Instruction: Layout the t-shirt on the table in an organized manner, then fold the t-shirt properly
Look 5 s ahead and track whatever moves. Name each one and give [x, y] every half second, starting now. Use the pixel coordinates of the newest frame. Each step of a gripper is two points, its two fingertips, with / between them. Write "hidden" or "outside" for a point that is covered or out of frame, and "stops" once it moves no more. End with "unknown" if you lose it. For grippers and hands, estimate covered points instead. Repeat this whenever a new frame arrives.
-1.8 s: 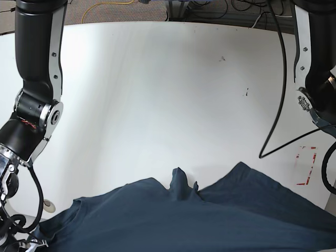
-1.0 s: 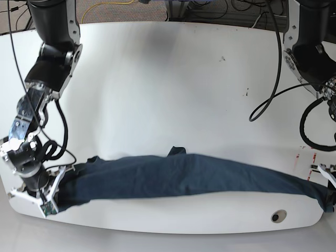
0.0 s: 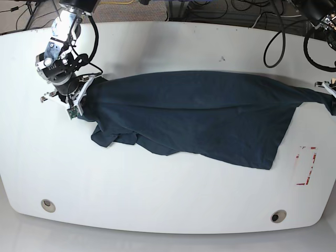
dark blue t-shirt: [200, 113] [202, 109] [205, 106] [206, 105] [206, 105] [206, 105] [206, 105] [206, 105] [207, 105] [216, 119] [220, 140]
robot's left gripper: [334, 110]/[333, 110] [335, 89]/[328, 87] outside/[327, 92] [323, 153]/[307, 149] [300, 160]/[287, 160] [286, 153]/[273, 155] [276, 156]/[263, 158] [264, 159]/[256, 159] [260, 159]/[259, 159] [287, 172]/[286, 172] [316, 194]/[316, 194]
robot's right gripper: [81, 106]/[80, 107] [92, 92]/[91, 92] [92, 90]/[91, 91] [92, 96]/[91, 96] [93, 98]/[92, 99] [94, 99]/[93, 99] [94, 99]/[93, 99] [93, 101]/[92, 101] [93, 102]/[92, 103] [90, 110]/[89, 111] [77, 150]/[76, 150]

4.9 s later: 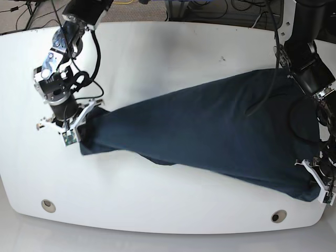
dark blue t-shirt: [225, 133] [199, 170] [173, 206] [161, 216] [176, 175] [183, 132] [183, 120] [183, 114] [184, 108] [185, 102] [185, 102]
robot's left gripper: [311, 188]/[311, 188] outside outside outside [319, 195]/[319, 194] [309, 130]/[308, 130] [309, 107]/[308, 107] [308, 100]/[308, 99] [316, 94]/[302, 88] [326, 105]/[311, 97] [328, 119]/[311, 113]
robot's right gripper: [83, 136]/[82, 136] [47, 210]/[46, 210] outside outside [37, 173]/[36, 173] [66, 110]/[65, 110] [70, 86]/[70, 86] [74, 76]/[73, 76] [91, 58]/[74, 62] [93, 55]/[72, 59] [98, 68]/[78, 72]

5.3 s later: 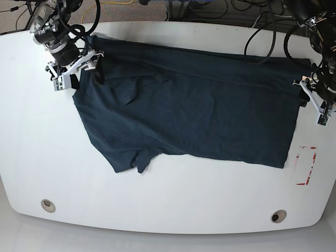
robot's left gripper: [319, 112]/[303, 107] [308, 94]/[294, 90] [299, 94]/[285, 89] [302, 87]/[288, 82] [308, 82]/[294, 77] [317, 91]/[302, 85] [318, 94]/[302, 88] stops
robot's right gripper: [100, 84]/[79, 88] [103, 68]/[88, 71] [95, 62]/[90, 63] [86, 69]/[81, 71] [76, 62]/[70, 65] [95, 79]/[75, 85] [138, 96]/[117, 105] [139, 93]/[119, 102] [136, 91]/[130, 94] [131, 100]/[130, 101] [130, 112]/[129, 112]

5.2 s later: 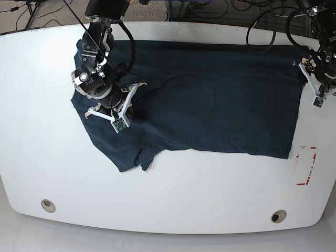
robot's left gripper: [318, 94]/[302, 88] [315, 94]/[300, 88] [311, 92]/[296, 85] [306, 74]/[291, 67] [304, 71]/[290, 65] [308, 73]/[293, 67] [309, 76]/[294, 69] [309, 76]/[294, 69] [309, 76]/[294, 69] [309, 76]/[294, 69] [313, 102]/[298, 95]
robot's right gripper: [130, 116]/[129, 116] [141, 114]/[121, 123] [127, 88]/[105, 98] [97, 69]/[77, 73] [85, 60]/[67, 64] [91, 75]/[71, 80] [122, 92]/[102, 99] [138, 98]/[131, 101] [152, 99]/[147, 102] [160, 115]/[150, 121] [136, 133]/[120, 141]

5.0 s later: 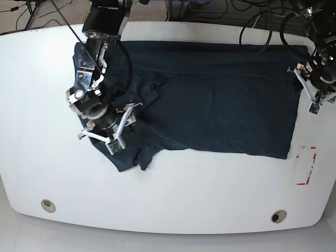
robot's left gripper: [314, 104]/[298, 98] [322, 138]/[305, 134] [325, 148]/[309, 145] [325, 147]/[309, 144] [322, 147]/[306, 144] [321, 146]/[306, 143] [321, 146]/[306, 144] [312, 151]/[298, 149] [300, 156]/[288, 158] [298, 150]/[280, 155] [288, 153]/[269, 157]
robot's right gripper: [133, 134]/[117, 142] [98, 158]/[84, 162] [108, 147]/[94, 149] [114, 144]/[101, 146] [114, 143]/[100, 146] [106, 145]/[86, 148] [113, 144]/[97, 146] [115, 145]/[110, 145] stops

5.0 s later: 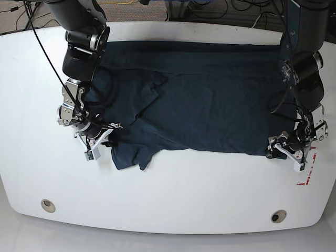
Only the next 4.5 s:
dark blue t-shirt: [184, 98] [184, 98] [184, 98] [185, 98] [189, 100] [192, 101] [192, 93] [187, 89] [185, 85] [185, 83]
robot's left gripper: [288, 153]/[269, 157] [277, 154]/[271, 155] [277, 155]/[276, 155] [282, 153]/[281, 153] [290, 154]/[289, 154] [302, 148]/[301, 148] [303, 129]/[302, 129] [301, 105]/[300, 104] [300, 95]/[299, 94] [309, 95]/[295, 90]
robot's right gripper: [114, 144]/[112, 144] [114, 144]/[112, 144] [113, 145]/[111, 145] [106, 150]/[105, 151] [96, 159]/[95, 160] [89, 152]/[87, 152] [91, 129]/[89, 130] [93, 116]/[91, 117] [94, 109]/[91, 110] [103, 104]/[81, 111]

